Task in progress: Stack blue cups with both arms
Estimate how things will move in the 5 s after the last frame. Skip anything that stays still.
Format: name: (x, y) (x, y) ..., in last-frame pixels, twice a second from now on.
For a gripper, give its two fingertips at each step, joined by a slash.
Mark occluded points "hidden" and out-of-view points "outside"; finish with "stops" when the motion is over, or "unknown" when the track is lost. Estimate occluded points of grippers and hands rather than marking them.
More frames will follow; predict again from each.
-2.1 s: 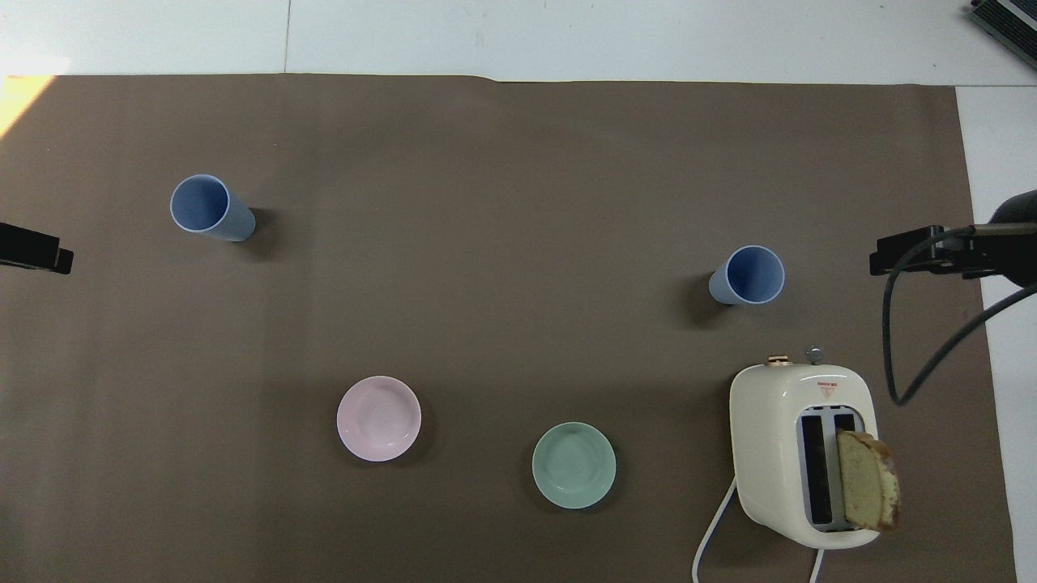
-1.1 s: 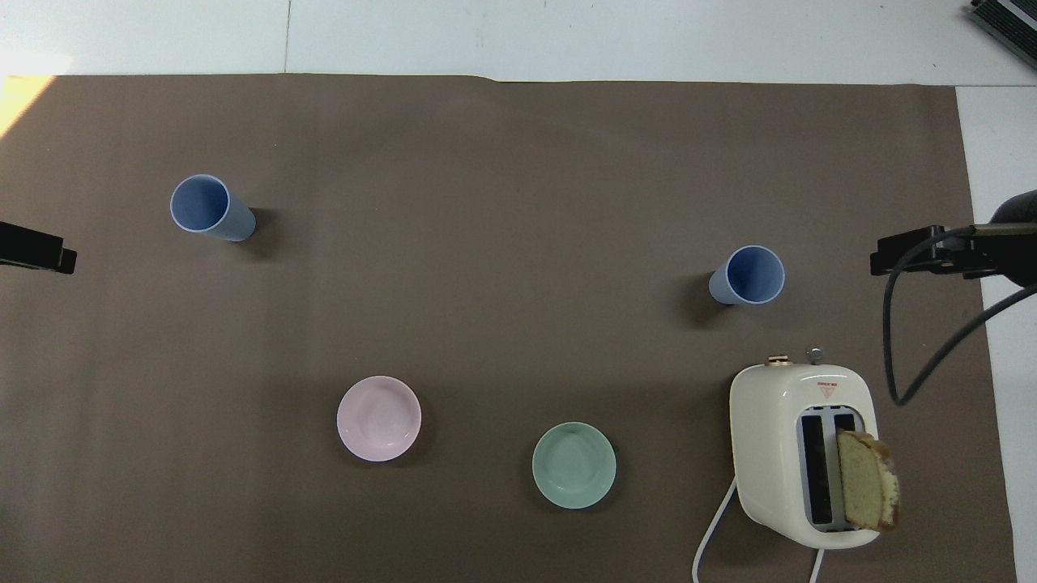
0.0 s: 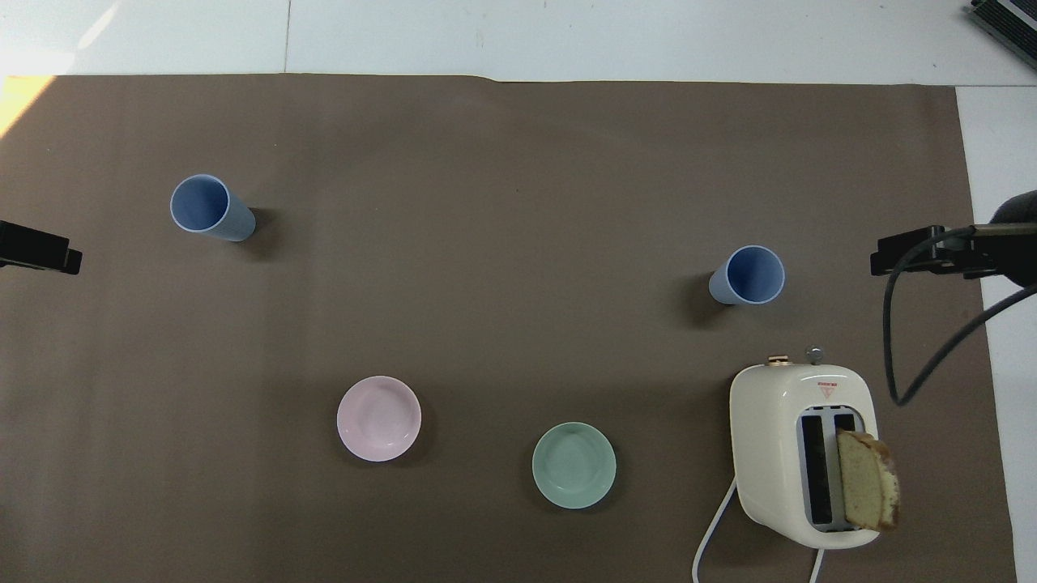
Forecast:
blue cup: (212, 209) (212, 209) (212, 209) (212, 209) (212, 209) (212, 209) (214, 209) (214, 208) (251, 210) (400, 240) (476, 279)
robot's left gripper: (66, 261)/outside (66, 261)/outside (63, 255)/outside (73, 229)/outside (121, 211)/(39, 207) (168, 201)/(98, 198) (200, 213)/(142, 212) (182, 214)/(173, 214) (219, 205)/(216, 205) (383, 241)/(380, 241) (452, 273)/(443, 273)

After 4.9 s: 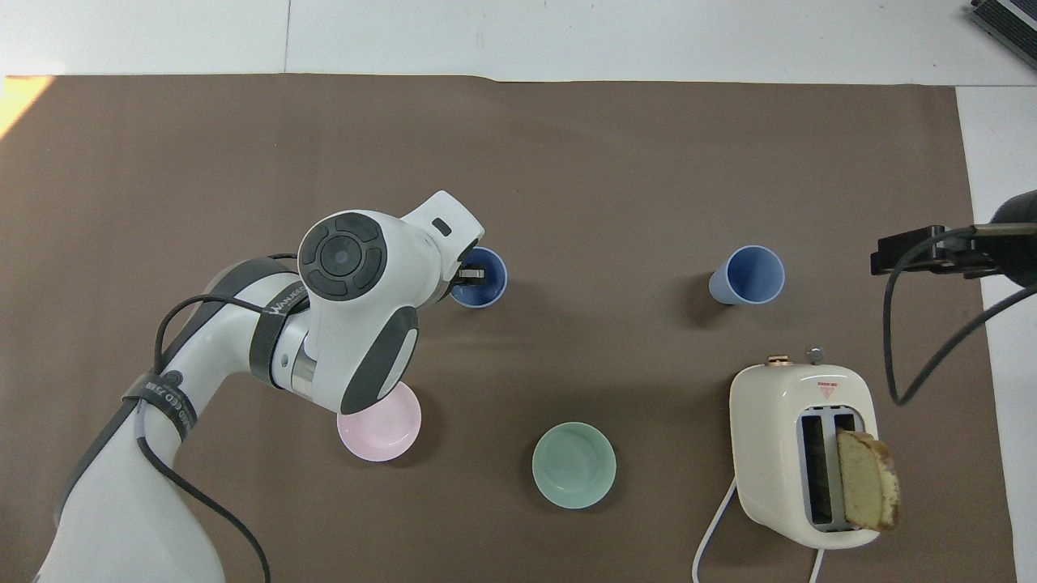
blue cup: (747, 275) (747, 275) (747, 275) (747, 275) (747, 275) (747, 275) (747, 275) (726, 258) (702, 225) (592, 233) (529, 232)
robot's left gripper: (451, 274)/(446, 275) (460, 262)/(411, 265) (335, 229)/(265, 229) (162, 226)/(79, 223) (67, 235)/outside (67, 255)/outside (58, 267)/outside stops
robot's right gripper: (966, 267)/(879, 264) (962, 268)/(875, 264) (910, 261)/(833, 258) (852, 257)/(787, 254) (823, 261)/(763, 258) (811, 266)/(754, 263) (783, 266)/(758, 266) (755, 258)/(751, 258) (732, 229)/(728, 228) (626, 240)/(622, 239) (558, 244)/(554, 243)

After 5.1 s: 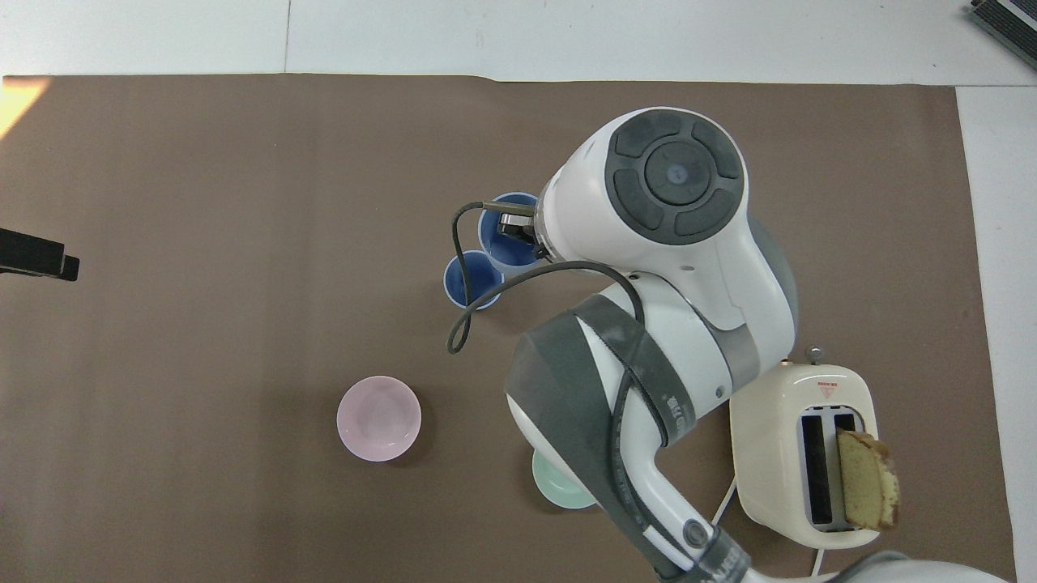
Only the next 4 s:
blue cup: (514, 232) (478, 248) (470, 256) (464, 265) (468, 272) stops
robot's right gripper: (550, 241)/(546, 240) (514, 255)/(510, 255) (507, 262)/(503, 261) (497, 265)/(493, 264) (509, 271)/(493, 267) (553, 265)/(490, 251) (687, 222)/(610, 211) (840, 217)/(751, 210) (916, 204)/(826, 199)

